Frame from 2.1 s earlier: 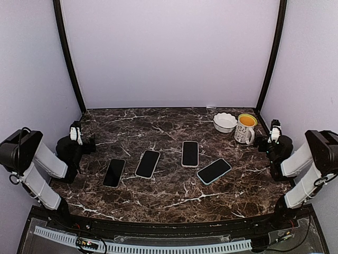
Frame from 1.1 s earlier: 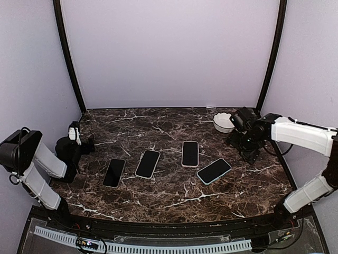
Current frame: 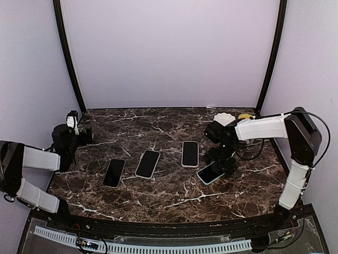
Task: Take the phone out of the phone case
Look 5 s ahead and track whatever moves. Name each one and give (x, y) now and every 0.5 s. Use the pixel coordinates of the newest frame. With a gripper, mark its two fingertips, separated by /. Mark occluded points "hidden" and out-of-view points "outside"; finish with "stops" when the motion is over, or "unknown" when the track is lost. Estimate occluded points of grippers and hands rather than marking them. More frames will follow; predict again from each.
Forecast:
phone in light blue case: (214, 171) (214, 170) (210, 167) (199, 157) (182, 140) (170, 157) stops
robot's left gripper: (72, 127)/(90, 127) (73, 127)/(91, 128) (78, 125)/(95, 124) (109, 130)/(121, 130) (141, 136)/(145, 138) (158, 140)/(163, 142) (137, 146)/(151, 148) (134, 163)/(153, 167) (137, 167)/(156, 172) (138, 166)/(155, 171) (134, 167)/(149, 172)
robot's right gripper: (209, 164)/(226, 177) (211, 165)/(224, 175) (207, 162)/(223, 170) (195, 148)/(210, 156) (178, 129)/(192, 138) (178, 125)/(184, 129) (178, 145)/(199, 150) (182, 145)/(204, 148) (186, 149)/(207, 152) (188, 150)/(209, 152) (185, 147)/(206, 148)

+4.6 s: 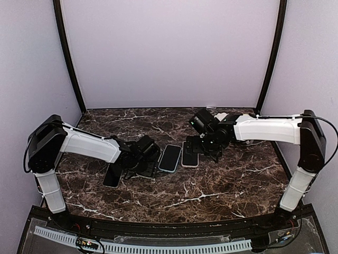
black phone: (148, 164) (152, 157) (156, 150) (158, 151) (161, 151) (167, 147) (174, 143) (170, 143) (166, 143) (164, 145) (162, 147)
white phone case: (148, 164) (152, 157) (156, 150) (158, 151) (161, 151) (167, 147) (174, 143) (170, 142) (166, 143) (164, 145) (162, 147)
robot's left gripper: (139, 166)/(154, 170) (132, 163)/(147, 170) (145, 151)/(157, 162) (150, 150)/(159, 163) (150, 152)/(160, 166) (149, 152)/(160, 169) (141, 129)/(150, 150) (138, 135)/(132, 156) (140, 148)/(133, 166) stops
robot's right gripper: (188, 150)/(210, 152) (181, 144)/(202, 146) (170, 140)/(185, 145) (165, 139)/(177, 146) (167, 143)/(172, 147) (167, 146)/(169, 148) (183, 136)/(184, 135) (180, 142)/(180, 140) (181, 136)/(180, 133) (177, 139)/(176, 136) (177, 141)/(175, 138)

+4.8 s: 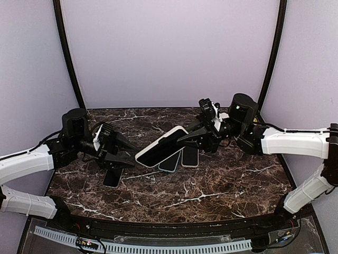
black phone: (162, 147) (161, 147) (160, 148) (161, 155) (161, 162) (163, 148) (162, 150) (161, 152) (160, 158) (158, 165) (158, 170)
white phone case: (162, 147) (161, 147) (160, 147) (161, 154) (161, 162) (163, 147) (162, 150) (161, 151) (160, 157) (158, 165) (158, 169)
robot's left gripper: (140, 150)/(134, 165) (141, 149)/(136, 163) (141, 152)/(136, 162) (139, 159)/(135, 168) (144, 162)/(133, 179) (141, 153)/(135, 170) (142, 151)/(138, 164) (141, 158)/(139, 163) (140, 166)/(136, 172) (138, 174)/(132, 180) (136, 179)/(130, 184)
robot's right gripper: (177, 141)/(176, 138) (175, 143)/(174, 140) (175, 142)/(173, 139) (175, 146)/(173, 143) (177, 155)/(175, 151) (179, 143)/(178, 140) (176, 147)/(175, 143) (176, 149)/(175, 146) (176, 156)/(174, 152) (174, 162)/(172, 158) (174, 168)/(171, 164)

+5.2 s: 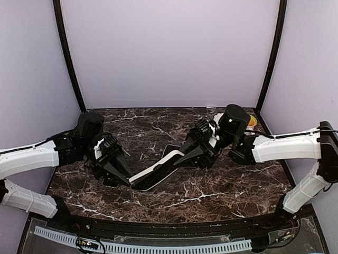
black phone: (157, 171) (163, 160) (166, 153) (162, 142) (159, 132) (165, 120) (176, 104) (181, 92) (180, 83) (177, 82) (174, 84)
white phone case: (157, 170) (163, 159) (166, 152) (162, 141) (159, 132) (165, 120) (176, 104) (181, 92) (180, 83) (177, 82) (174, 84)
robot's left gripper: (136, 177)/(131, 183) (142, 166)/(140, 171) (144, 157)/(143, 161) (141, 143)/(141, 147) (135, 125)/(140, 138) (131, 114)/(138, 129) (126, 114)/(130, 125) (140, 113)/(143, 118) (147, 97)/(146, 99) (153, 96)/(150, 99) (162, 102)/(160, 104)
robot's right gripper: (173, 166)/(171, 163) (174, 155)/(172, 151) (174, 149)/(172, 145) (169, 130)/(169, 127) (164, 117)/(164, 115) (161, 103)/(162, 102) (177, 88)/(179, 87) (196, 71)/(197, 70) (196, 67)/(196, 67) (194, 65)/(194, 66) (190, 68)/(189, 68)

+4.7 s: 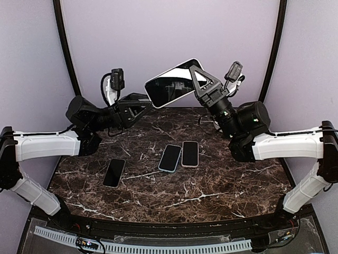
black phone: (175, 83) (174, 85) (174, 100) (173, 122) (172, 135) (173, 139) (175, 141) (174, 143) (172, 146) (172, 150) (172, 154)
white phone case: (175, 83) (174, 85) (174, 100) (173, 122) (172, 135) (173, 139) (175, 140) (174, 142) (172, 145) (172, 149) (172, 153)
robot's left gripper: (157, 99)/(152, 104) (163, 102)/(161, 103) (163, 112)/(162, 114) (155, 135)/(154, 138) (154, 140)/(154, 143) (152, 132)/(148, 149) (143, 139)/(137, 154) (150, 146)/(142, 159) (148, 147)/(143, 157) (147, 153)/(143, 159) (148, 156)/(144, 161)
robot's right gripper: (192, 67)/(192, 67) (190, 68)/(190, 68) (201, 80)/(203, 74) (188, 136)/(192, 116) (184, 140)/(183, 131) (185, 143)/(185, 140) (191, 143)/(190, 139) (188, 144)/(187, 141) (187, 147)/(185, 144) (187, 150)/(185, 147) (189, 154)/(187, 151)

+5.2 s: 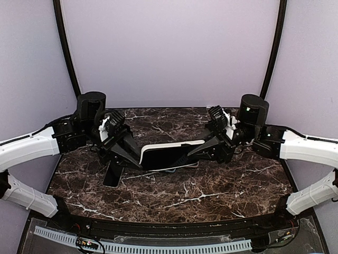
black phone: (172, 157) (170, 163) (169, 160) (178, 142) (171, 147) (166, 151) (161, 152) (159, 150) (154, 151) (149, 152) (149, 154)
white phone case: (172, 155) (169, 157) (169, 153) (178, 139) (171, 144) (166, 147) (162, 146) (160, 145) (155, 147) (151, 150) (152, 152)
robot's left gripper: (147, 160)/(143, 165) (144, 160)/(141, 163) (145, 147)/(142, 156) (133, 135)/(134, 144) (139, 143)/(137, 153) (140, 146)/(139, 155) (144, 148)/(142, 158) (144, 148)/(144, 150) (144, 150)/(144, 152) (143, 153)/(143, 155) (143, 156)/(143, 158)
robot's right gripper: (187, 157)/(185, 154) (186, 167)/(184, 165) (182, 157)/(180, 154) (187, 143)/(187, 140) (179, 149)/(179, 146) (177, 152)/(177, 149) (172, 153)/(172, 150) (170, 151)/(170, 148) (169, 152)/(174, 128) (143, 145)/(151, 129) (139, 154)/(144, 142)

